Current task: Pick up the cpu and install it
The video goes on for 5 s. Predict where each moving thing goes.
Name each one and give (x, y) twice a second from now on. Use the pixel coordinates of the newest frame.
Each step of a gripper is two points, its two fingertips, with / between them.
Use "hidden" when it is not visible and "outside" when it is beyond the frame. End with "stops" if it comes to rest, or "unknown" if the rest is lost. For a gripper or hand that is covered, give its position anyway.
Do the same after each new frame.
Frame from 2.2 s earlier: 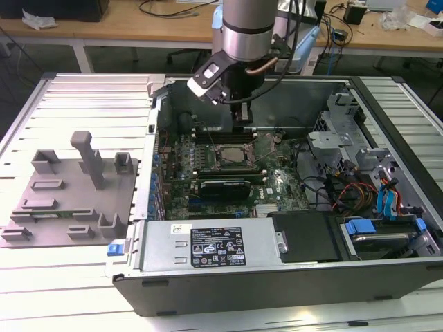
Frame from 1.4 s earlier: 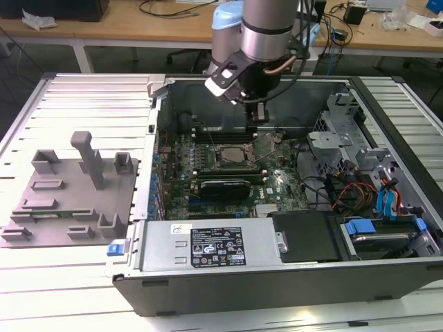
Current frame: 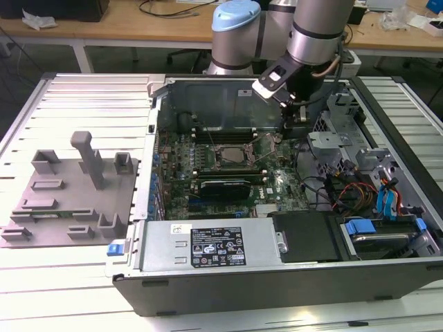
metal CPU socket retention bracket: (262, 148) (262, 148) (262, 148) (262, 148) (260, 147) (257, 146) (254, 145) (252, 144) (247, 147) (242, 150) (236, 154)
gripper: (284, 134)/(284, 133) (283, 137)/(283, 137) (281, 142)/(281, 142) (280, 144)/(280, 144) (280, 144)/(280, 144) (277, 144)/(277, 144) (270, 144)/(270, 144) (264, 144)/(264, 144) (256, 144)/(256, 144) (249, 144)/(249, 144) (247, 144)/(247, 144)

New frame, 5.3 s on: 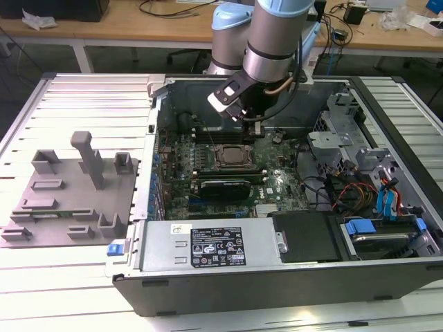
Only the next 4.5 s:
gripper: (244, 144)/(244, 144) (243, 144)/(243, 144) (244, 145)/(244, 145) (241, 149)/(241, 148) (237, 151)/(237, 150) (233, 151)/(233, 150) stops

